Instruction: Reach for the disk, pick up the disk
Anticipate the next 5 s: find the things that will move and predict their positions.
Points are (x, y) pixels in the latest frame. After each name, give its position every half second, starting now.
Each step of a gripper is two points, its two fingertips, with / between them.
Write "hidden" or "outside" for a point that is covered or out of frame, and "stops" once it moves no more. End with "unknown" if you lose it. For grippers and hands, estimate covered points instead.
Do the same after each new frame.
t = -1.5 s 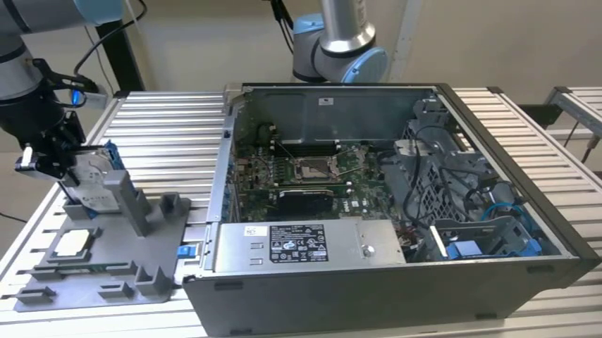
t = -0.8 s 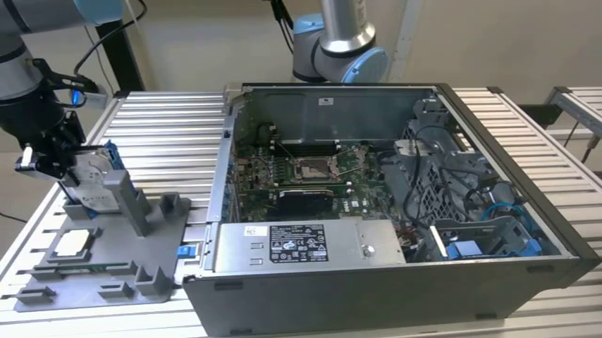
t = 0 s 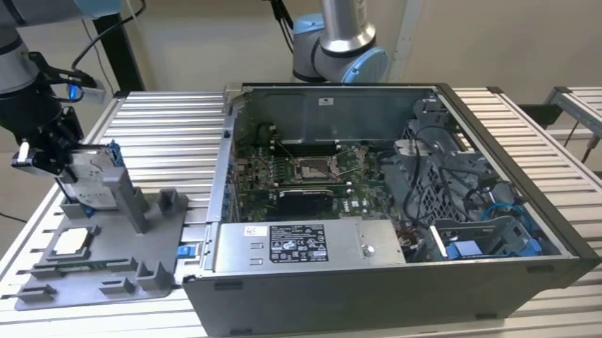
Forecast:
gripper: (82, 156)/(62, 194) (79, 152)/(59, 190) (72, 172)/(72, 172) (71, 172)/(71, 172) (71, 172)/(71, 172) (73, 174)/(73, 174) (75, 177)/(75, 177) (77, 180)/(77, 180) stops

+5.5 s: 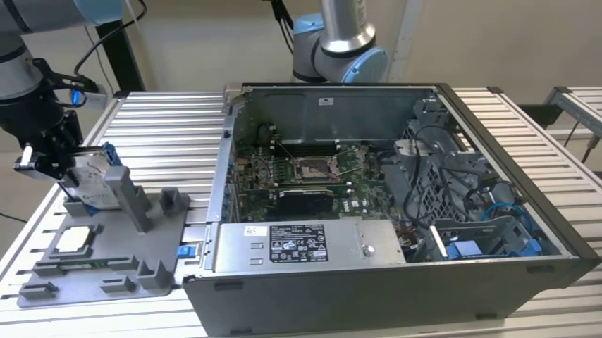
hard disk in blue caddy: (95, 179) (95, 179) (95, 179) (95, 179) (94, 178) (90, 173) (82, 162) (76, 151) (70, 140) (63, 127) (55, 113)
gripper: (84, 160)/(65, 197) (82, 167)/(69, 192) (79, 183)/(79, 183) (79, 183)/(79, 183) (79, 182)/(79, 182) (73, 174)/(73, 174) (66, 164)/(66, 164) (58, 153)/(58, 153) (51, 142)/(51, 142) (42, 130)/(42, 130) (33, 117)/(33, 117)

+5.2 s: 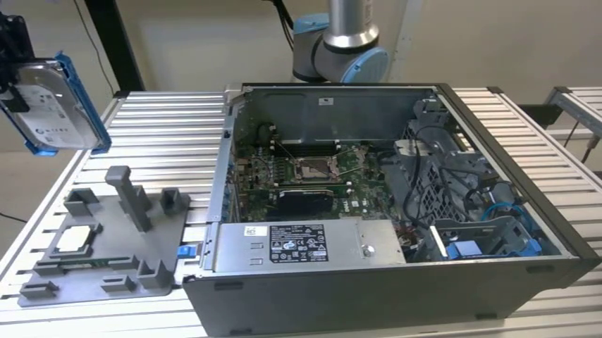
hard disk in blue caddy: (52, 107) (45, 98) (38, 87) (31, 75) (25, 62) (18, 51) (16, 47) (23, 46) (33, 46) (48, 46) (62, 46)
gripper: (29, 112)/(29, 112) (22, 101)/(22, 101) (15, 91)/(15, 91) (9, 83)/(9, 83) outside outside outside outside (5, 46)/(5, 46) (20, 46)/(20, 46) (34, 45)/(34, 45)

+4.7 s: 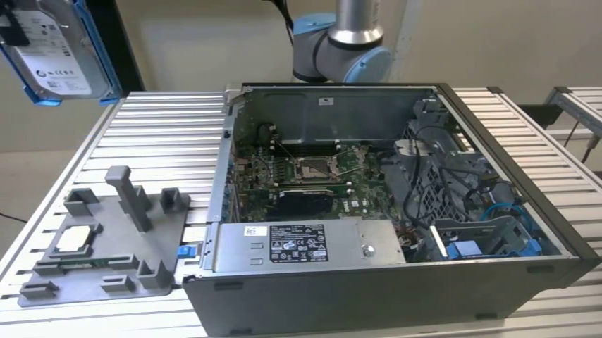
hard disk in blue caddy: (55, 46) (67, 46) (78, 46) (87, 46) (97, 46) (105, 46) (111, 46) (119, 46) (132, 46) (145, 45) (157, 45)
gripper: (26, 46)/(26, 46) (39, 45)/(39, 45) (52, 45)/(52, 45) (64, 45)/(64, 45) (73, 45)/(73, 45) (81, 45)/(81, 45) (89, 45)/(89, 45) (98, 44)/(98, 44) (110, 44)/(110, 44) (123, 44)/(123, 44) (136, 44)/(136, 44)

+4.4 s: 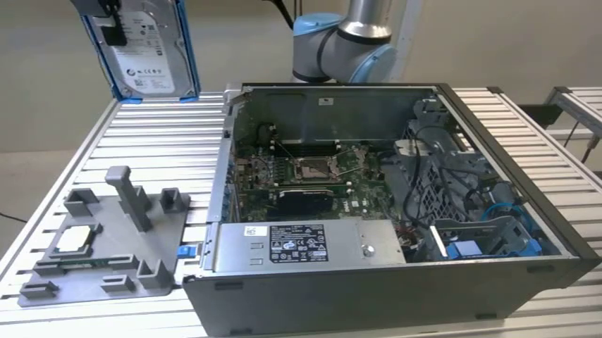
hard disk in blue caddy: (143, 45) (155, 45) (166, 45) (178, 45) (190, 45) (202, 45) (213, 45) (225, 45) (236, 44) (247, 44) (259, 44)
gripper: (120, 44)/(120, 44) (133, 44)/(133, 44) (146, 44)/(146, 44) (158, 44)/(158, 44) (170, 43)/(170, 43) (182, 43)/(182, 43) (193, 43)/(193, 43) (205, 43)/(205, 43) (216, 43)/(216, 43) (227, 43)/(227, 43) (237, 42)/(237, 42)

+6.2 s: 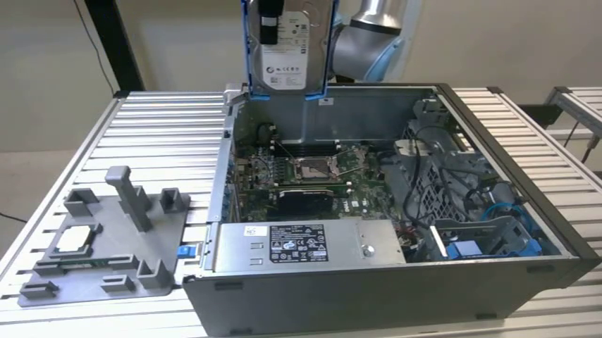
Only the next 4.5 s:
hard disk in blue caddy: (289, 44) (305, 43) (317, 43) (326, 43) (329, 46) (332, 49) (335, 53) (338, 57) (340, 62) (342, 67)
gripper: (267, 42)/(267, 42) (282, 42)/(282, 42) (296, 41)/(296, 41) (304, 42)/(304, 42) (306, 45)/(306, 45) (308, 47)/(308, 47) (311, 51)/(311, 51) (313, 55)/(313, 55) (315, 60)/(315, 60) (316, 65)/(316, 65)

